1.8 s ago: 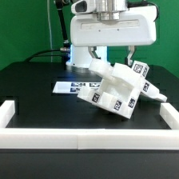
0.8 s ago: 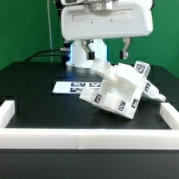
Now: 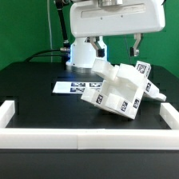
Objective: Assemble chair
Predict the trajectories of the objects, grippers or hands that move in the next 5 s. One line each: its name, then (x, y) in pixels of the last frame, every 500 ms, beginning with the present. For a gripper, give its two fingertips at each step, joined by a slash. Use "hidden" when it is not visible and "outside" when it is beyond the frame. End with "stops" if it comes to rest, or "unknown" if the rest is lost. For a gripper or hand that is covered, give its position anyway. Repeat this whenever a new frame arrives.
white chair assembly: (123, 88) (117, 89) (115, 92) (115, 93) (115, 95) (115, 95) (115, 95) (115, 95) (115, 94) (120, 89) (123, 86)
white tagged cube nut: (143, 69) (138, 67) (134, 69) (133, 70) (133, 70) (133, 70) (133, 70) (133, 70) (133, 70) (140, 69) (144, 67)
gripper: (103, 57)/(131, 56) (94, 66)/(122, 66) (93, 72)/(121, 73) (88, 78)/(117, 80) (84, 77)/(113, 79) (80, 67)/(108, 68) (93, 56)/(118, 54) (92, 57)/(117, 56) (104, 68)/(126, 69) (106, 72)/(128, 73) (104, 72)/(126, 74)

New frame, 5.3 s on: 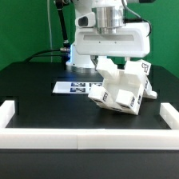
white chair assembly: (122, 86) (122, 86) (125, 87) (125, 87) (125, 87) (123, 89) (119, 93) stops
white tagged cube nut: (143, 67) (143, 68) (146, 68) (146, 68) (146, 68) (143, 68) (138, 68) (133, 68) stops
gripper: (101, 71)/(123, 73) (105, 66)/(127, 67) (108, 65)/(130, 66) (110, 59)/(134, 58) (111, 60)/(136, 59) (109, 65)/(135, 66) (100, 72)/(127, 73) (97, 73)/(126, 73) (111, 61)/(140, 61) (124, 49)/(150, 47) (125, 58)/(149, 58)

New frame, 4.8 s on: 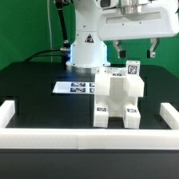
white chair assembly: (118, 94) (118, 94) (117, 92) (117, 87) (116, 85) (116, 85) (116, 85) (116, 85) (116, 87) (117, 91) (118, 93)
white tagged cube nut: (133, 68) (133, 68) (132, 67) (130, 66) (130, 65) (129, 65) (129, 65) (129, 65) (130, 66) (132, 67) (133, 67)
gripper: (125, 57)/(149, 56) (126, 58)/(149, 58) (127, 68)/(149, 70) (132, 69)/(154, 71) (131, 69)/(153, 71) (122, 62)/(146, 62) (120, 60)/(145, 60) (105, 63)/(131, 62) (104, 64)/(130, 64) (92, 72)/(120, 73) (91, 77)/(121, 79)

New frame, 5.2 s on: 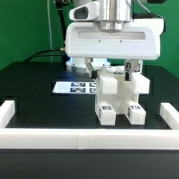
white chair assembly: (119, 93) (120, 93) (119, 93) (115, 94) (107, 98) (100, 100) (100, 100) (100, 97) (101, 94) stops
white tagged cube nut: (134, 67) (134, 67) (134, 67) (133, 67) (126, 70) (119, 71) (118, 71) (117, 70) (113, 70) (110, 69) (111, 69)
gripper: (95, 78)/(125, 80) (95, 80)/(124, 82) (90, 82)/(115, 84) (96, 81)/(109, 83) (87, 84)/(100, 85) (75, 87)/(89, 88) (72, 86)/(92, 89) (66, 86)/(97, 89) (78, 72)/(109, 73) (83, 61)/(115, 60) (89, 62)/(119, 62)

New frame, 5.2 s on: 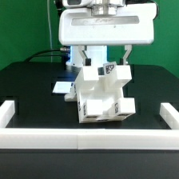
white chair assembly: (100, 93) (100, 98) (100, 101) (100, 101) (102, 96) (102, 93) (102, 93) (102, 94) (102, 94) (100, 99) (96, 103)
white tagged cube nut: (111, 69) (117, 71) (120, 73) (120, 73) (120, 71) (120, 70) (121, 70) (122, 71) (123, 71) (120, 73) (114, 74)
gripper: (90, 66)/(120, 66) (85, 73)/(115, 74) (75, 78)/(106, 81) (64, 89)/(97, 93) (62, 89)/(96, 93) (69, 82)/(102, 85) (96, 58)/(128, 56) (99, 60)/(128, 59) (90, 67)/(120, 68) (83, 75)/(113, 77) (74, 81)/(105, 84)

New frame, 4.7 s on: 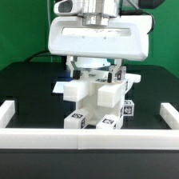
white chair assembly: (99, 102) (94, 103) (92, 103) stops
white tagged cube nut: (117, 74) (112, 74) (110, 74) stops
gripper: (78, 78)/(109, 81) (72, 82)/(103, 85) (70, 84)/(103, 88) (71, 84)/(104, 88) (85, 80)/(118, 83) (93, 71)/(127, 72) (131, 61)/(166, 59) (143, 67)/(177, 66) (149, 71)/outside (150, 75)/outside (149, 75)/outside

